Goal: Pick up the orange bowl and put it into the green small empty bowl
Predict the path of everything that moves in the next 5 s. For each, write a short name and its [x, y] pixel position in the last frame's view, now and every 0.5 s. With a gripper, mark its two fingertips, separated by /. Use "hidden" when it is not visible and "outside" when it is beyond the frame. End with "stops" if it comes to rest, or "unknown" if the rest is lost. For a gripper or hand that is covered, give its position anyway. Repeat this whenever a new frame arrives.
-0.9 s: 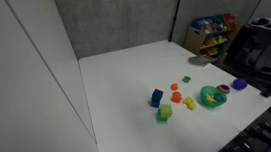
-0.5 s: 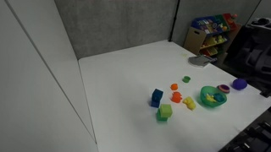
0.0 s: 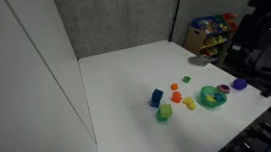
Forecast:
small orange bowl: [174, 87] [174, 87] [174, 87] [174, 87] [174, 87] [174, 87] [174, 87] [174, 87] [176, 85] [180, 81] [185, 76]
gripper: [249, 50]/[234, 58] [222, 57]/[206, 64] [208, 67]/[192, 72] [207, 72]/[191, 76] [204, 73]/[188, 76] [195, 76]/[181, 77] [189, 81]/[176, 82] [182, 83]/[171, 84] [180, 85]/[171, 85] [180, 83]/[174, 83] [188, 74]/[182, 75]

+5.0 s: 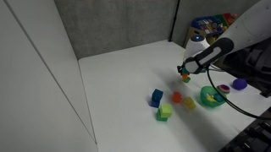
gripper: [188, 74]/[182, 75] [196, 71]/[189, 71] [195, 72]/[189, 72] [193, 73]/[186, 73] [191, 75]/[185, 74] [191, 74]/[184, 73] [193, 73]/[184, 73] [194, 73]/[183, 73] [193, 70]/[181, 70] [200, 70]/[187, 71] [213, 71]/[198, 72]

